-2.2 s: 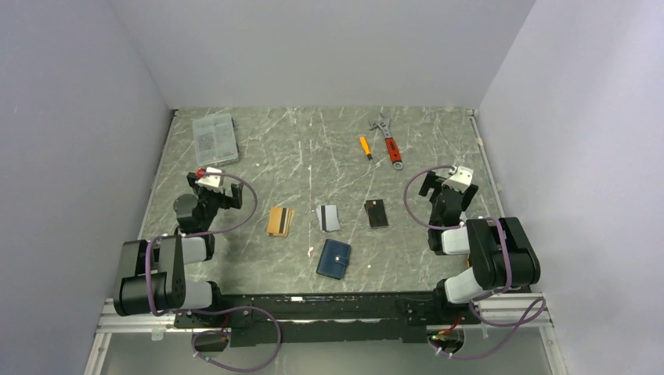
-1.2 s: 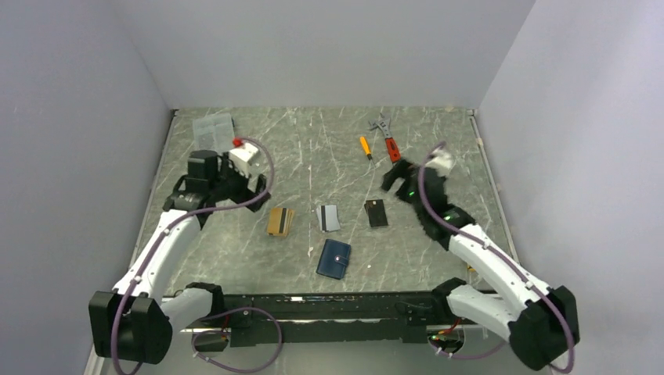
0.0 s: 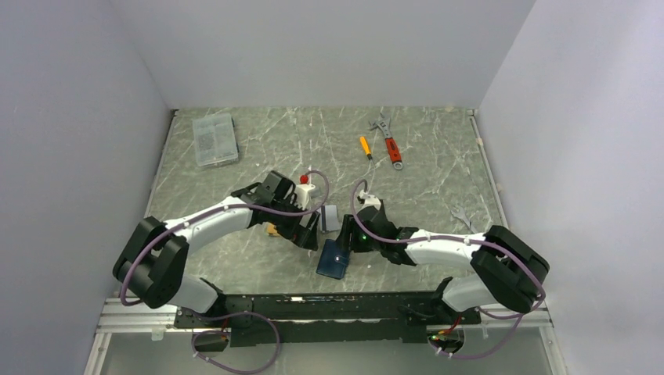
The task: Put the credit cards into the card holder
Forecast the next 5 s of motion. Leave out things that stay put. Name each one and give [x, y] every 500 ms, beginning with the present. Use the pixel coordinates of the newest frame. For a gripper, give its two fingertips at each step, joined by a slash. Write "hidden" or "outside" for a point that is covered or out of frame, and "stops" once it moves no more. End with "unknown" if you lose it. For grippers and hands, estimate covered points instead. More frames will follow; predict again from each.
blue card holder: [334, 259] [334, 259] [331, 262] [331, 262] [329, 258] [326, 254] [324, 250] stops
robot's left gripper: [299, 236]/[316, 248] [309, 245]/[323, 257] [322, 250]/[329, 259] [326, 250]/[326, 250] [323, 232]/[323, 232] [321, 232]/[321, 232] stops
robot's right gripper: [336, 242]/[350, 241] [343, 244]/[349, 245] [345, 248]/[346, 248] [349, 249]/[358, 249] [347, 238]/[363, 235] [334, 243]/[349, 236] [322, 249]/[336, 240] [319, 250]/[329, 243] [326, 243]/[326, 243] [343, 241]/[345, 240] [321, 253]/[336, 244]

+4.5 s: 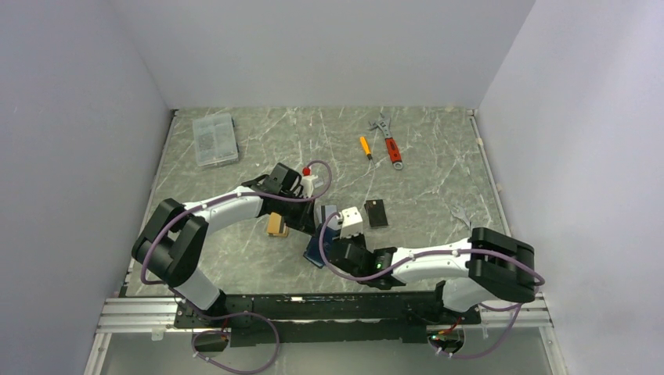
robot's left gripper: [316, 234]/[316, 234] [317, 235]/[317, 235] [315, 233]/[315, 233] [316, 233]/[316, 233] [316, 236]/[318, 237] [304, 235]/[317, 242] [263, 206]/[279, 212] [265, 219]/[281, 222] [275, 215]/[276, 215] stops
robot's right gripper: [341, 241]/[345, 240] [320, 254]/[335, 244] [322, 246]/[326, 243] [329, 244]/[330, 243] [345, 246]/[354, 244] [350, 231]/[364, 230] [323, 207]/[337, 205] [299, 213]/[310, 211] [295, 217]/[305, 216] stops

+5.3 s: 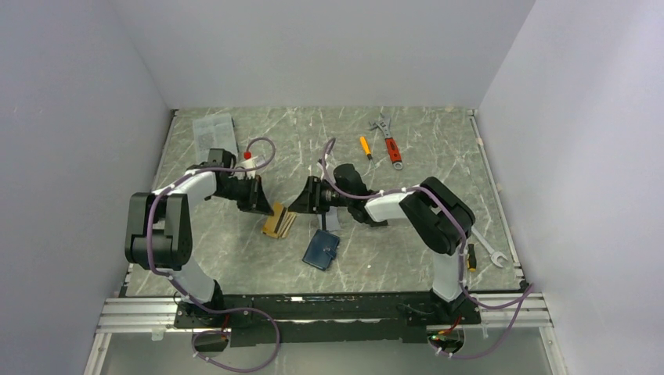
gold credit card with black stripe: [277, 219] [280, 217] [284, 207] [291, 210] [297, 213] [312, 236] [332, 251] [345, 248] [347, 251] [347, 254] [346, 256]
robot's left gripper: [273, 213]/[273, 213] [275, 212]/[275, 212] [280, 204]/[280, 204] [281, 199]/[281, 199] [280, 201]/[284, 199] [271, 202]/[285, 210] [275, 210]/[289, 224] [294, 230]/[305, 247] [310, 230]/[321, 253] [318, 231]/[331, 254] [323, 226]/[335, 252]
robot's right gripper: [289, 209]/[297, 210] [289, 204]/[296, 206] [290, 202]/[294, 205] [288, 200]/[290, 202] [289, 202]/[289, 202] [313, 240]/[313, 240] [332, 249]/[333, 249] [344, 245]/[345, 245] [348, 249]/[348, 249] [348, 252]/[349, 252] [348, 254]/[349, 254]

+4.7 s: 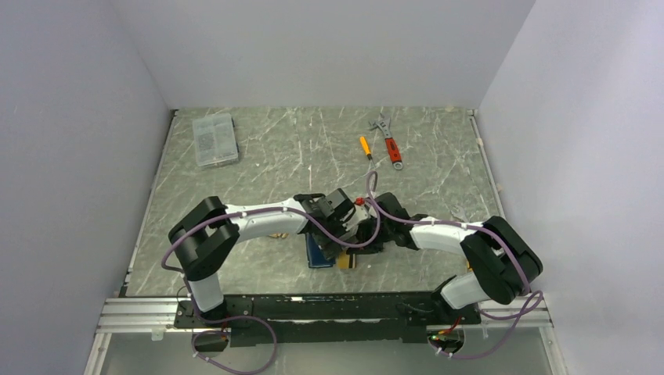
robot's left gripper: [320, 230]/[333, 254] [323, 225]/[335, 250] [322, 223]/[332, 249] [316, 226]/[322, 253] [292, 222]/[301, 248] [278, 223]/[292, 244] [286, 234]/[297, 248] [296, 240]/[299, 244] stops
robot's right gripper: [348, 253]/[349, 253] [347, 255]/[347, 255] [347, 255]/[348, 255] [347, 255]/[348, 255] [347, 255]/[348, 255] [350, 255]/[350, 255] [352, 256]/[352, 256] [359, 258]/[359, 258] [355, 253]/[355, 253] [345, 257]/[345, 257] [334, 260]/[334, 260]

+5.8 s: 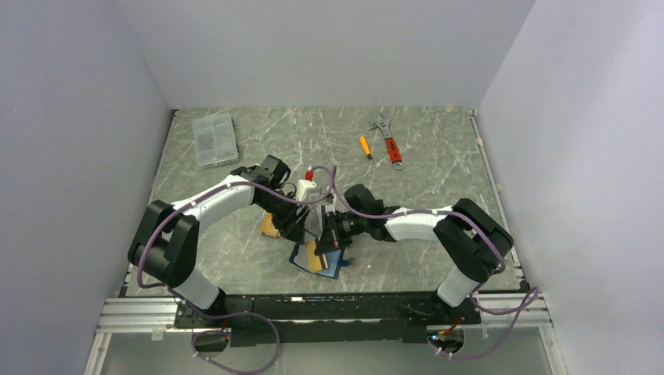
gold credit card with black stripe: [317, 256] [317, 259] [330, 262] [343, 265] [347, 267] [345, 267] [343, 268] [346, 272] [344, 271] [340, 266] [332, 263]
robot's right gripper: [315, 253]/[315, 253] [315, 256]/[316, 256] [326, 259]/[326, 259] [342, 262]/[342, 262] [346, 264]/[346, 264] [344, 266]/[345, 266] [341, 264]/[341, 264] [345, 268]/[345, 268] [344, 269]/[344, 269] [339, 264]/[339, 264] [325, 255]/[325, 255]

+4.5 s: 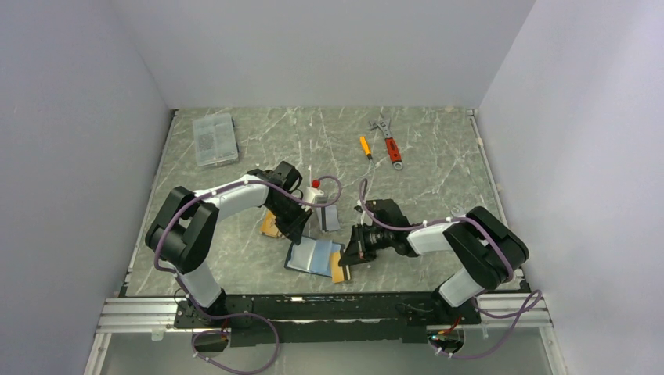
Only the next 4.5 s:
blue card holder: [314, 257] [315, 256] [315, 257] [315, 258] [317, 258] [326, 257] [328, 260] stops
gold credit card with black stripe: [340, 266] [333, 263] [326, 260] [325, 259] [326, 257] [330, 255] [331, 260] stops
robot's left gripper: [299, 242]/[300, 243] [302, 239]/[304, 241] [299, 237]/[302, 241] [298, 241]/[299, 243] [300, 246]/[300, 246] [309, 249]/[309, 249] [301, 233]/[308, 243] [287, 205]/[296, 231] [258, 180]/[271, 208] [292, 226]/[290, 251]
robot's right gripper: [339, 264]/[339, 264] [326, 255]/[326, 255] [321, 255]/[321, 255] [318, 253]/[318, 253] [324, 252]/[325, 252] [329, 253]/[329, 253] [330, 257]/[330, 257] stops

